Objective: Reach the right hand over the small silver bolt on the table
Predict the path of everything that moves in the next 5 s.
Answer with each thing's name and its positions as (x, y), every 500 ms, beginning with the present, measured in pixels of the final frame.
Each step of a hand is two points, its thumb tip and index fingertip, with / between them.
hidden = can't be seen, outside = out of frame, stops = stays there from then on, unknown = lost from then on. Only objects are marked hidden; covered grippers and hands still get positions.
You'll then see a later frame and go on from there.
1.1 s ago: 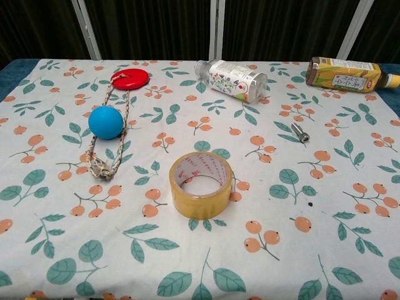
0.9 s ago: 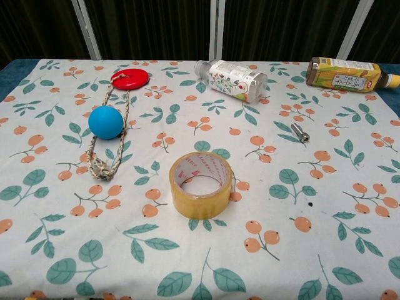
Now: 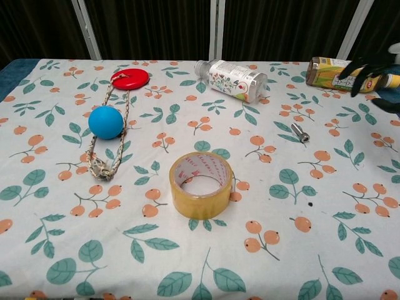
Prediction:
small silver bolt: (300, 133) (300, 133) (293, 137) (293, 141) (293, 141) (293, 141) (293, 140) (294, 137) (291, 134) (297, 134) (297, 132)
robot hand: (372, 100)/(352, 96) (314, 119)/(301, 118) (297, 131)/(284, 131) (290, 128)/(273, 120) (287, 134)/(272, 127) (284, 140)/(275, 133) (285, 143)/(277, 136) (287, 144)/(281, 140) (292, 133)/(286, 127) (303, 129)/(298, 123) (303, 123)/(292, 119)

